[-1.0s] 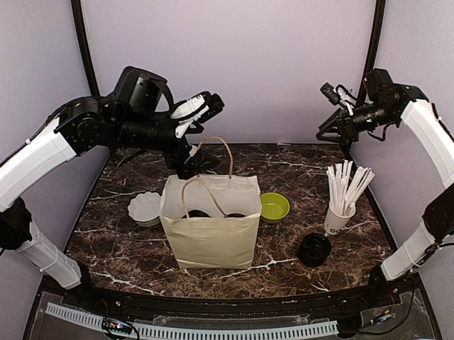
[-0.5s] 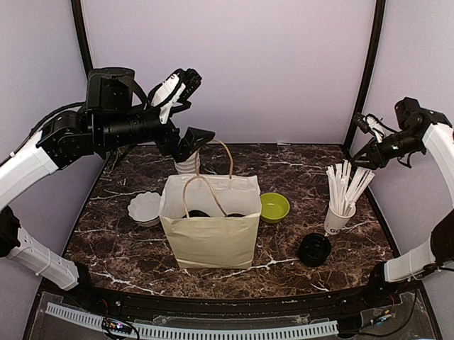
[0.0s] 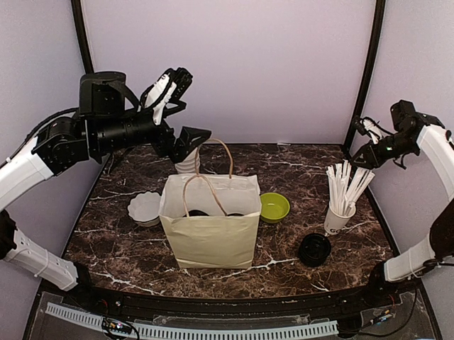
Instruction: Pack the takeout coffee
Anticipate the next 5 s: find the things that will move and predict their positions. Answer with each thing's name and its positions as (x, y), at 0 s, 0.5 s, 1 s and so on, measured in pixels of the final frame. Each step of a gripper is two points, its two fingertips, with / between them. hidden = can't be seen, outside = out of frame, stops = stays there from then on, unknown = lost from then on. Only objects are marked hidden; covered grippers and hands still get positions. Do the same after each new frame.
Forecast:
white paper-wrapped straw: (343, 195) (344, 191) (356, 133) (330, 115) (271, 133) (237, 174) (222, 210) (213, 214) stops
white paper-wrapped straw: (340, 195) (340, 195) (340, 195) (340, 195) (340, 195) (340, 195) (340, 195) (340, 195) (340, 195) (343, 186) (347, 170)
robot's left gripper: (185, 106)/(209, 134) (185, 110)/(209, 138) (179, 107)/(205, 134) (160, 96)/(191, 117) (138, 95)/(170, 113) (135, 103)/(166, 122) (135, 105)/(167, 124) (144, 112)/(175, 133) stops
robot's right gripper: (351, 162)/(356, 159) (351, 161)/(351, 161) (371, 111)/(372, 111) (364, 61)/(364, 61) (298, 74)/(298, 73) (250, 142)/(249, 141) (204, 193)/(199, 179) (270, 140)/(270, 123) (343, 161)/(351, 156) (342, 159)/(348, 156) (344, 159)/(344, 159)

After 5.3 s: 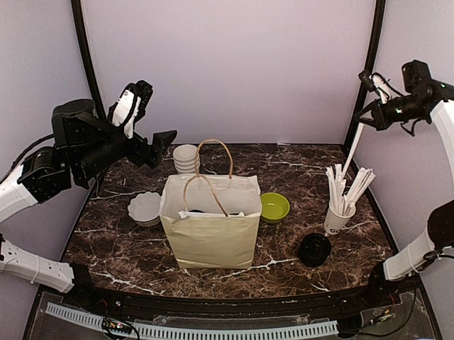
cream paper bag with handles: (211, 220) (211, 220) (211, 220) (211, 220) (211, 220) (211, 220) (212, 216) (205, 224) (196, 236) (201, 220) (211, 202)
white paper-wrapped straw: (211, 215) (211, 215) (211, 215) (211, 215) (211, 215) (211, 215) (214, 214) (206, 228) (196, 246) (200, 229) (211, 199)
white paper-wrapped straw: (350, 158) (323, 118) (278, 126) (246, 162) (237, 200) (216, 207) (215, 210) (206, 225) (195, 244) (200, 227) (210, 197)
coffee cup with black lid: (197, 232) (197, 232) (197, 232) (197, 232) (197, 232) (197, 232) (197, 228) (194, 226) (190, 225) (194, 216) hidden
coffee cup with black lid: (233, 234) (233, 234) (233, 234) (233, 234) (233, 234) hidden (233, 229) (230, 231) (226, 233) (229, 225) hidden
robot's left gripper: (144, 112)/(175, 133) (149, 110)/(180, 131) (132, 106)/(165, 123) (129, 115)/(161, 132) (127, 118)/(159, 136) (168, 132)/(192, 159) (208, 141)/(209, 143) (220, 172)/(221, 173) (213, 202)/(214, 203) (208, 173)/(208, 173) (209, 138)/(210, 139)
robot's right gripper: (356, 118)/(356, 118) (338, 71)/(337, 71) (300, 65)/(300, 65) (252, 114)/(252, 114) (213, 170)/(212, 165) (242, 136)/(241, 115) (276, 132)/(276, 116) (278, 129)/(280, 116) (277, 131)/(279, 117) (278, 132)/(280, 118) (287, 133)/(296, 116)

